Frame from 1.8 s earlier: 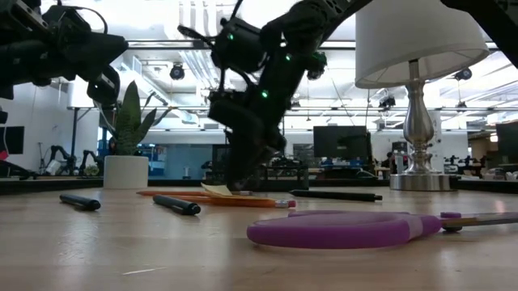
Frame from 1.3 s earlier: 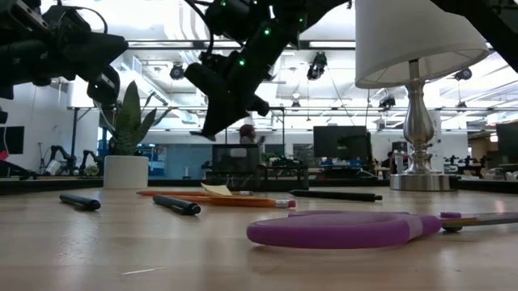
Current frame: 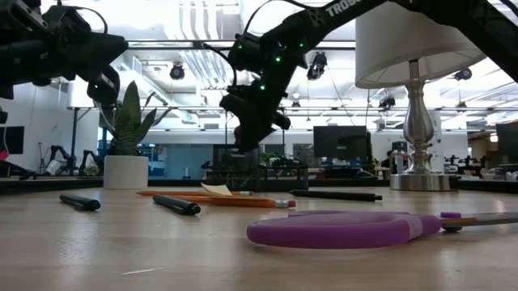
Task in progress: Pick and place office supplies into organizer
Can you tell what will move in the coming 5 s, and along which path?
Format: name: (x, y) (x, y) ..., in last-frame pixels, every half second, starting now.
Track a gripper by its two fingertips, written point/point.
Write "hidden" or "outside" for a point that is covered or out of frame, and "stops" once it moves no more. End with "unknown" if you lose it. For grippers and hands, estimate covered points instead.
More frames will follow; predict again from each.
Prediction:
small dark office item: (242, 153) (241, 150) (239, 171) hidden hidden hidden hidden hidden hidden hidden hidden
robot's left gripper: (119, 51)/(118, 49) (119, 52)/(118, 49) (119, 51)/(118, 49) (119, 51)/(118, 49) (119, 52)/(118, 49) (119, 52)/(118, 49) (123, 44)/(121, 41) (123, 42)/(122, 39) (124, 43)/(123, 40) (136, 64)/(136, 63) (135, 124)/(135, 124)
robot's right gripper: (240, 151)/(243, 151) (235, 148)/(240, 149) (226, 147)/(235, 149) (228, 167)/(233, 170) (245, 188)/(248, 187) (232, 176)/(236, 177) (284, 177)/(289, 176) (342, 179)/(347, 177) (362, 162)/(372, 165) (346, 149)/(358, 153) (299, 134)/(307, 140)

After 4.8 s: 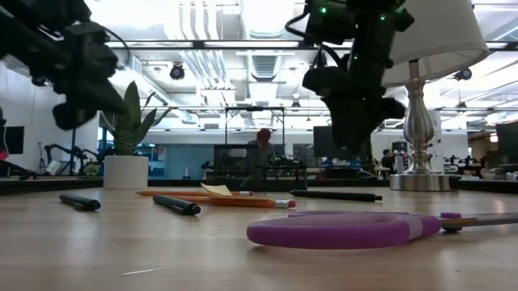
robot's left gripper: (124, 115)/(124, 115) (127, 151)/(127, 151) (138, 174)/(138, 174) (141, 179)/(141, 179) (150, 184)/(150, 184) (151, 173)/(151, 173) (140, 183)/(140, 183) (144, 181)/(144, 181) (155, 182)/(155, 182) (163, 173)/(163, 173) (157, 185)/(157, 185)
robot's right gripper: (335, 149)/(347, 153) (272, 145)/(277, 147) (258, 166)/(263, 165) (267, 170)/(267, 169) (252, 178)/(251, 176) (245, 182)/(248, 181) (244, 181)/(247, 181) (243, 181)/(248, 181) (244, 181)/(248, 181) (248, 181)/(253, 181) (251, 182)/(255, 182)

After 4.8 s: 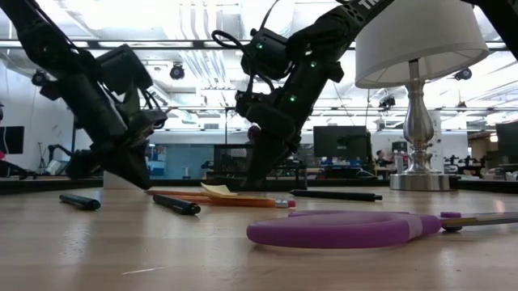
orange pencil: (200, 193) (202, 193) (193, 193) (186, 193) (185, 193) (185, 193) (186, 193) (189, 188) (192, 181) stops
robot's left gripper: (154, 186)/(154, 186) (162, 182)/(162, 182) (159, 188)/(159, 188) (150, 189)/(150, 189) (131, 175)/(131, 175) (137, 182)/(137, 182) (136, 190)/(136, 190) (138, 191)/(138, 191) (142, 191)/(142, 191) stops
robot's right gripper: (249, 181)/(254, 182) (251, 182)/(256, 183) (251, 182)/(256, 183) (251, 182)/(256, 183) (251, 182)/(256, 183) (251, 182)/(256, 183) (251, 182)/(256, 183) (259, 185)/(263, 185) (256, 178)/(259, 177) (242, 171)/(245, 172) (240, 170)/(243, 171)

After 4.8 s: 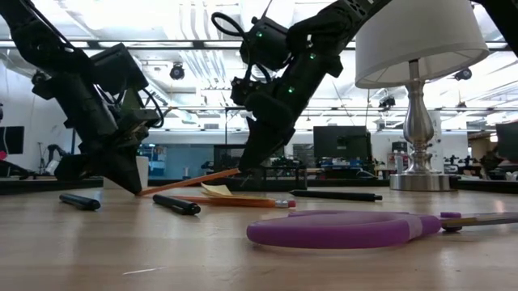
orange pencil: (192, 181) (192, 181) (194, 182) (195, 183) (195, 181) (201, 168) (214, 136) (233, 105) (259, 109) (269, 125) (262, 135)
robot's left gripper: (142, 191)/(142, 191) (142, 191)/(142, 191) (145, 190)/(145, 190) (145, 189)/(145, 189) (143, 191)/(143, 191) (152, 184)/(152, 184) (163, 125)/(163, 125) (156, 115)/(156, 115) (156, 116)/(156, 116) (156, 120)/(156, 120) (157, 126)/(157, 126)
robot's right gripper: (240, 170)/(244, 171) (241, 171)/(243, 172) (245, 176)/(246, 176) (241, 174)/(242, 174) (241, 175)/(243, 175) (242, 175)/(242, 175) (248, 136)/(249, 136) (271, 87)/(270, 86) (291, 86)/(290, 85) (292, 104)/(291, 104) (276, 109)/(274, 108)

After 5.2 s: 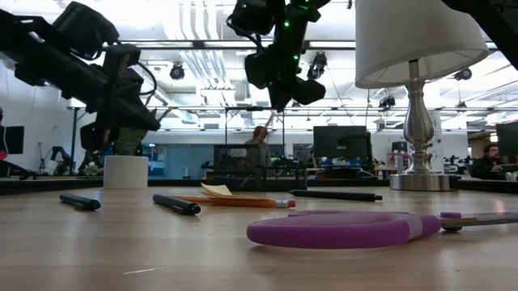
orange pencil: (257, 138) (254, 145) (250, 152) stops
black pen: (176, 205) (176, 205) (176, 205) (176, 205) (176, 205) (176, 205) (176, 205) (176, 205) (174, 205) (164, 205) (153, 206)
robot's left gripper: (157, 121)/(157, 121) (156, 119)/(156, 119) (156, 119)/(156, 119) (146, 117)/(146, 117) (162, 142)/(162, 142) (166, 156)/(166, 156) (164, 161)/(164, 161) (160, 166)/(160, 166) (169, 176)/(169, 176) (162, 192)/(162, 192) (171, 179)/(171, 179)
robot's right gripper: (278, 112)/(274, 109) (274, 101)/(270, 93) (272, 114)/(279, 117) (318, 147)/(322, 150) (314, 140)/(324, 145) (316, 139)/(327, 142) (307, 141)/(314, 143) (305, 143)/(311, 144) (310, 151)/(316, 152) stops

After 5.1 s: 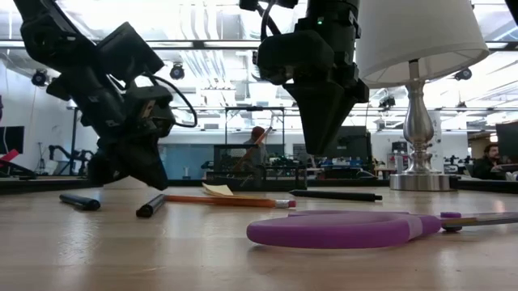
orange pencil: (230, 201) (230, 201) (229, 196) (229, 188) (228, 181) stops
robot's left gripper: (171, 180)/(171, 180) (168, 184)/(168, 184) (168, 186)/(168, 186) (171, 192)/(171, 192) stops
robot's right gripper: (313, 154)/(318, 154) (312, 154)/(317, 154) (311, 154)/(316, 155) (313, 155)/(318, 155) (316, 142)/(316, 145) (274, 141)/(278, 144) (277, 153)/(283, 157) (276, 157)/(286, 163) (274, 169)/(285, 175) (278, 176)/(286, 178) (282, 189)/(287, 190)

